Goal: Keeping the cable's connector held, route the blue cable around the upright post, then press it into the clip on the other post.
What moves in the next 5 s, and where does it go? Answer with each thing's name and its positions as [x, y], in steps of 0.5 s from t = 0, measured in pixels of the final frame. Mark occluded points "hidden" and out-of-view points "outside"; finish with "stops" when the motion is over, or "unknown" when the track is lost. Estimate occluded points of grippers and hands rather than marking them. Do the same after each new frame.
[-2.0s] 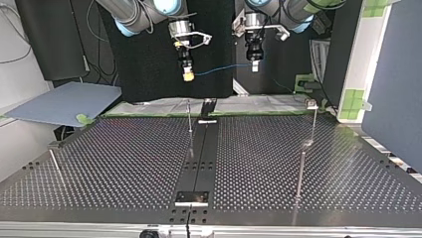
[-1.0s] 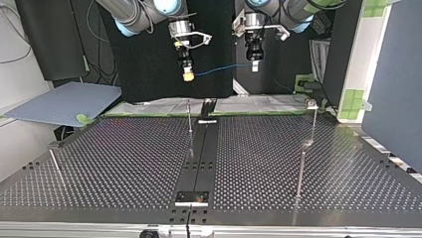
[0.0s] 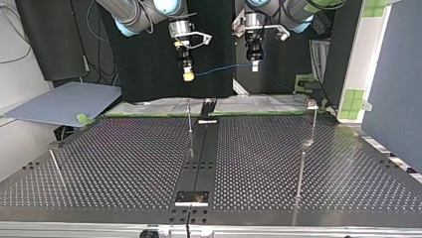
robot's right gripper: [188, 76] [188, 76] [188, 76] [188, 76] [188, 76] [188, 76] [188, 76] [189, 76] [192, 71] [190, 62] [195, 70]

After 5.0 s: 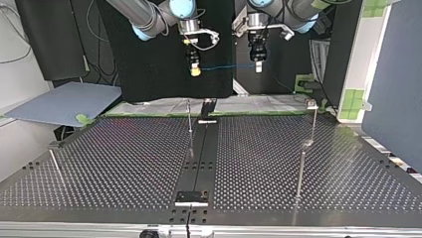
blue cable with connector: [249, 67] [252, 74] [256, 86] [259, 99] [264, 109] [270, 117] [276, 123] [283, 129] [289, 135] [293, 140] [296, 145]
robot's left gripper: [258, 69] [265, 74] [269, 90] [280, 105] [297, 115] [303, 128] [319, 138] [333, 156] [336, 170] [339, 179] [343, 184]
robot's right gripper: [195, 70] [201, 86] [200, 99] [198, 113] [198, 117] [204, 125] [212, 130] [221, 138] [221, 156] [236, 157] [238, 173]

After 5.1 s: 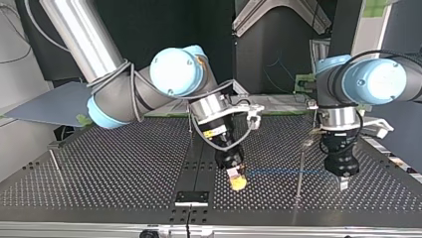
blue cable with connector: [297, 146] [298, 146] [296, 143] [292, 140] [290, 138] [287, 137] [286, 136] [284, 135] [280, 134] [279, 131] [277, 129]
robot's left gripper: [344, 186] [341, 187] [340, 186] [326, 180] [319, 178] [316, 176] [316, 175] [314, 171] [303, 165] stops
robot's right gripper: [239, 178] [242, 178] [239, 173] [238, 169] [240, 159] [236, 153] [234, 149] [233, 144] [231, 136] [227, 126] [225, 117]

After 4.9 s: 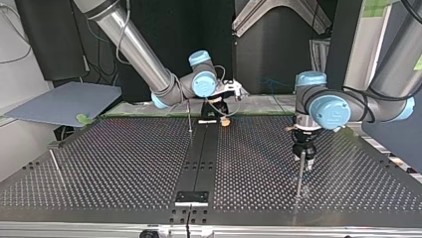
blue cable with connector: [277, 130] [276, 129] [273, 127] [271, 127] [267, 126] [266, 125] [265, 124] [265, 123] stops
robot's right gripper: [225, 118] [223, 108] [218, 100] [211, 94] [199, 88] [189, 79] [190, 82] [190, 79] [187, 77] [184, 74] [179, 78]

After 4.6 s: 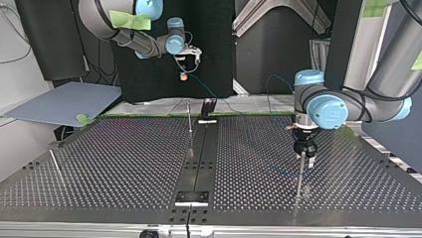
robot's left gripper: [304, 161] [306, 161] [307, 160] [306, 159] [304, 159] [303, 156] [300, 155] [294, 150] [298, 144] [306, 137] [310, 132]
robot's right gripper: [184, 74] [178, 78] [173, 80] [171, 87] stops

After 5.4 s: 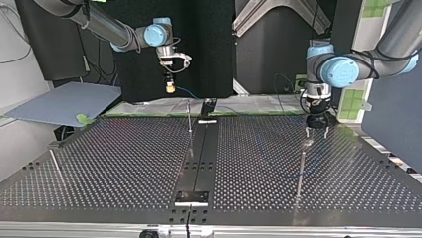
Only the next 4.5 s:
robot's left gripper: [317, 134] [317, 137] [316, 130] [311, 127] [315, 125] [315, 123] [325, 124] [331, 133] [331, 142] [334, 147]

